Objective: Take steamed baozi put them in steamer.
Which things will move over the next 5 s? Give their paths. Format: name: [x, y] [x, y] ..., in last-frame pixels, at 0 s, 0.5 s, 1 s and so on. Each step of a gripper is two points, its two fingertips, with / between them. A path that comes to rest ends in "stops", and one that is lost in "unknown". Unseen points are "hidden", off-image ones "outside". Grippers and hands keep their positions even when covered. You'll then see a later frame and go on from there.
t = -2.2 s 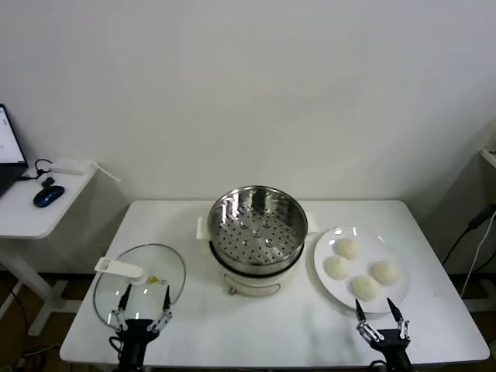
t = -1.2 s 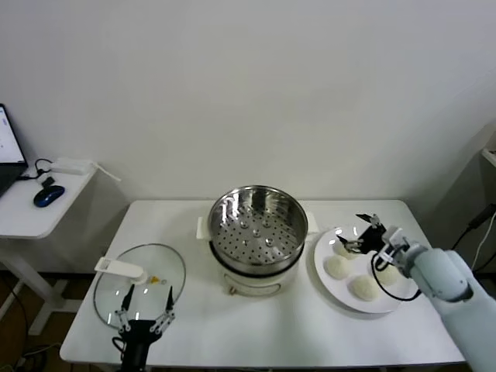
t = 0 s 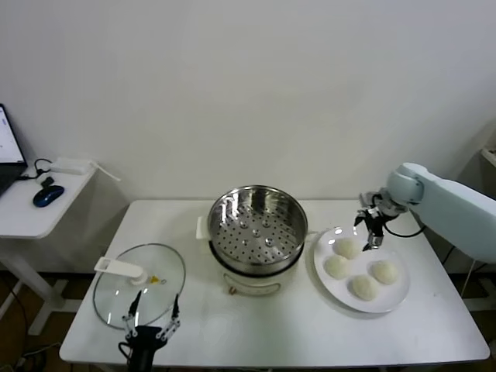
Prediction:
white baozi: [347, 248] [347, 248] [346, 248] [343, 247] [334, 214] [305, 191] [273, 188] [261, 201] [256, 209] [253, 212] [253, 212]
robot's right gripper: [356, 226]/[363, 250] [353, 234]/[361, 258] [347, 234]/[354, 257] [346, 234]/[352, 254] [334, 201]/[344, 220] [291, 168]/[308, 187] [259, 179]/[281, 192] [252, 196]/[274, 205] [246, 200]/[267, 209] [253, 188]/[277, 202] [307, 181]/[320, 205]

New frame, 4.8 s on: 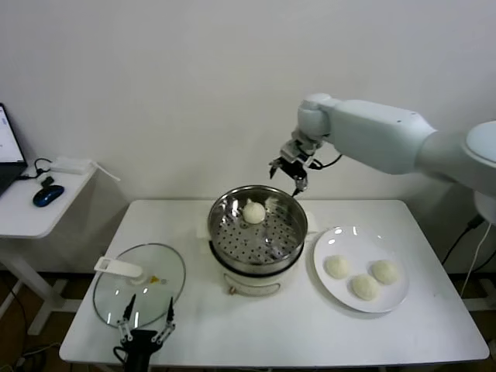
white baozi: [336, 267] [336, 267] [336, 267] [336, 267] [335, 265] [333, 251] [321, 210] [275, 202] [244, 214] [237, 229] [238, 228]
robot's right gripper: [282, 175]/[300, 196] [334, 203]/[342, 228] [345, 239]/[352, 265] [339, 248]/[345, 273] [336, 254]/[341, 273] [333, 239]/[338, 255] [320, 194]/[326, 211] [266, 187]/[270, 204] [244, 207]/[248, 224] [236, 218]/[239, 235] [255, 195]/[262, 220]

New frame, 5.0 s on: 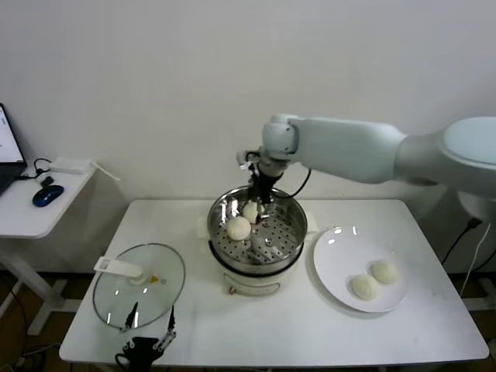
white baozi: [364, 287] [364, 287] [364, 287] [364, 287] [364, 287] [360, 272] [354, 246] [298, 202] [270, 232] [261, 244] [257, 249]
robot's right gripper: [255, 195]/[262, 220] [325, 208]/[337, 233] [360, 242]/[371, 269] [362, 263]/[373, 290] [363, 268]/[374, 295] [363, 275]/[369, 290] [351, 236]/[361, 250] [294, 192]/[310, 205] [265, 223]/[283, 231] [253, 242]/[269, 247] [248, 232]/[275, 244]

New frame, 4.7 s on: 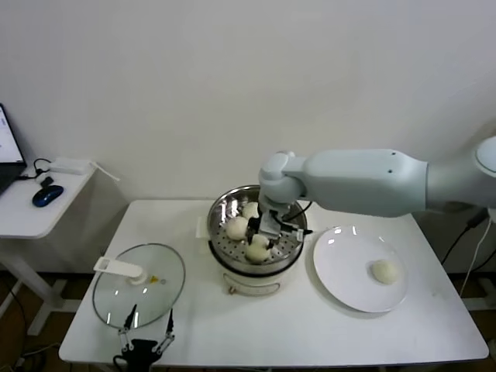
white baozi: [384, 271] [384, 271] [384, 271] [384, 271] [384, 271] [384, 271] [376, 260] [360, 235] [330, 217] [290, 203] [283, 223]
robot's right gripper: [252, 242]/[269, 248] [263, 215]/[292, 230] [318, 205]/[336, 229] [354, 228]/[367, 254] [383, 253]/[395, 280] [384, 254]/[392, 280] [385, 259]/[390, 278] [370, 239]/[375, 256] [332, 191]/[337, 208] [294, 191]/[298, 208] [286, 211]/[289, 228]

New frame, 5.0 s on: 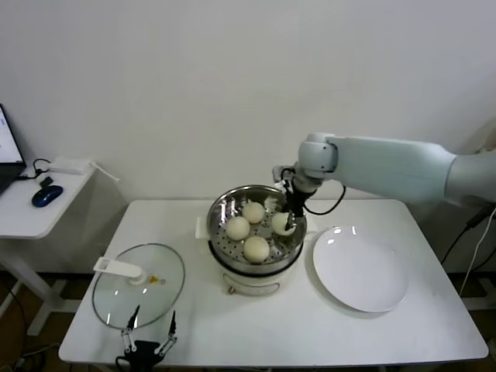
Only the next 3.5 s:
robot's left gripper: [139, 303]/[173, 307] [137, 303]/[171, 307] [143, 296]/[177, 301] [144, 294]/[179, 300] [147, 292]/[182, 299] [150, 296]/[183, 303] [149, 298]/[183, 305] [150, 300]/[184, 307]
robot's right gripper: [286, 211]/[289, 228] [282, 209]/[285, 233] [279, 172]/[276, 199] [276, 140]/[260, 165] [314, 122]/[288, 141] [352, 149]/[321, 161] [368, 213]/[337, 217] [380, 250]/[349, 249]

